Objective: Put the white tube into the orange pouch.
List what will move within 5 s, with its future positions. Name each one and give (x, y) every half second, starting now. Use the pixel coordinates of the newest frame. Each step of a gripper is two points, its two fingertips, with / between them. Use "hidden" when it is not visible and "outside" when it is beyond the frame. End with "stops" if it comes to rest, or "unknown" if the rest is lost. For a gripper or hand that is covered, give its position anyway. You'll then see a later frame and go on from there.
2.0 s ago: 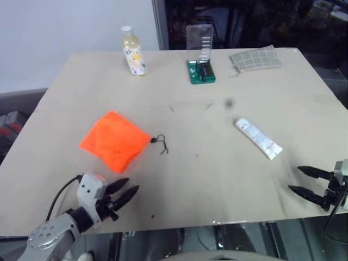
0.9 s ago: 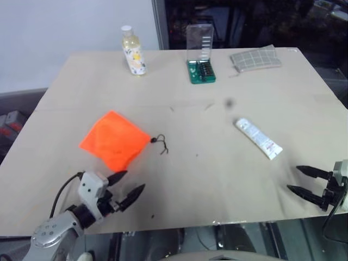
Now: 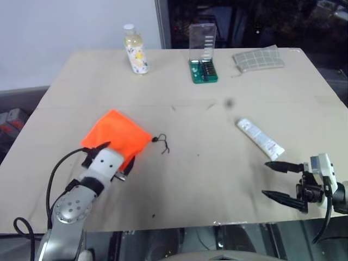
orange drawstring pouch: (115, 141) (117, 137) (119, 133) (122, 135) (123, 137) (127, 138) (140, 146) (155, 154) (165, 157) (175, 155) (190, 151)
white tube: (260, 139) (260, 139) (260, 139) (259, 138) (238, 142) (195, 149) (174, 147) (171, 144) (175, 145) (185, 143) (206, 143)
left gripper: (111, 142)/(135, 156) (122, 145)/(125, 148) (137, 134)/(139, 137) (139, 136)/(141, 139) (140, 139)/(142, 142) (149, 138)/(151, 139) (164, 144)/(166, 146) (182, 146)/(183, 148) (190, 140)/(192, 142) (200, 138)/(201, 141) (218, 140)/(220, 142)
right gripper: (264, 164)/(262, 191) (266, 164)/(262, 190) (279, 133)/(263, 151) (267, 135)/(255, 146) (246, 142)/(240, 148) (205, 147)/(203, 156) (185, 143)/(184, 151) (183, 140)/(182, 145) (184, 139)/(184, 145) (195, 137)/(195, 142) (222, 136)/(222, 141)

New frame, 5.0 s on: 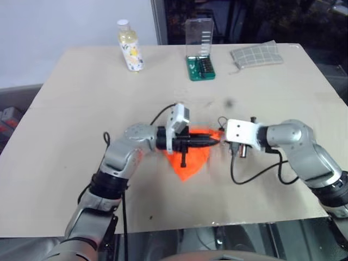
orange drawstring pouch: (190, 151) (194, 158) (194, 163) (194, 163) (194, 162) (194, 164) (198, 163) stops
white tube: (206, 143) (214, 166) (216, 186) (219, 185) (216, 175) (211, 166) (219, 169) stops
left gripper: (218, 140)/(220, 142) (218, 168)/(220, 170) (218, 172)/(220, 175) (217, 169)/(219, 171) (223, 167)/(224, 170) (224, 170)/(225, 173) (220, 171)/(221, 173) stops
right gripper: (222, 136)/(222, 141) (224, 143)/(226, 157) (218, 140)/(222, 165) (240, 175)/(235, 195) (231, 169)/(227, 191) (230, 147)/(224, 164) (244, 149)/(234, 165) (246, 150)/(238, 167) (229, 134)/(222, 149) (214, 145)/(214, 151) (217, 135)/(217, 138)

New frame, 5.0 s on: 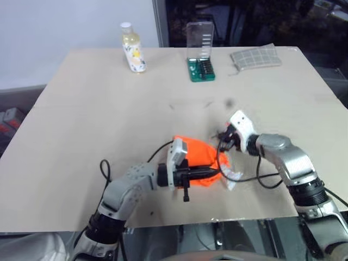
orange drawstring pouch: (197, 162) (197, 154) (217, 130) (235, 110) (253, 89) (228, 108) (221, 112) stops
white tube: (219, 168) (213, 146) (229, 124) (243, 107) (257, 90) (230, 106) (223, 110) stops
left gripper: (219, 170)/(220, 171) (223, 133)/(225, 135) (220, 109)/(223, 112) (214, 97)/(219, 101) (208, 85)/(215, 89) (231, 36)/(241, 38) (249, 19)/(259, 23) (246, 15)/(257, 19) (246, 28)/(257, 31) (247, 25)/(254, 28) (243, 21)/(254, 24)
right gripper: (217, 135)/(217, 138) (237, 92)/(236, 95) outside outside outside (266, 0)/(264, 0) (265, 0)/(263, 0) (261, 0)/(258, 0) (256, 0)/(254, 0) (254, 0)/(251, 0) (252, 0)/(250, 0)

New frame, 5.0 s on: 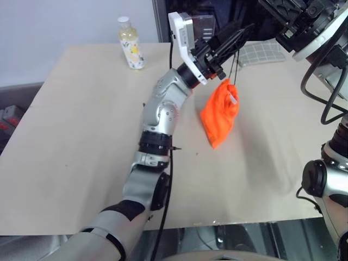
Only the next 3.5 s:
orange drawstring pouch: (220, 113) (220, 113) (219, 122) (219, 123) (222, 124) (222, 124) (232, 113) (238, 106)
white tube: (222, 113) (222, 113) (222, 122) (222, 124) (223, 125) (223, 125) hidden hidden
left gripper: (243, 21)/(254, 24) (248, 21)/(253, 24) (233, 91)/(237, 96) (232, 98)/(234, 102) (210, 59)/(217, 65) (165, 153)/(174, 162) (162, 154)/(171, 163) (160, 154)/(169, 162)
right gripper: (252, 0)/(250, 0) (253, 0)/(251, 0) (261, 0)/(259, 0) outside (266, 65)/(263, 66) (268, 139)/(254, 151) (261, 116)/(252, 119) (290, 89)/(273, 82)

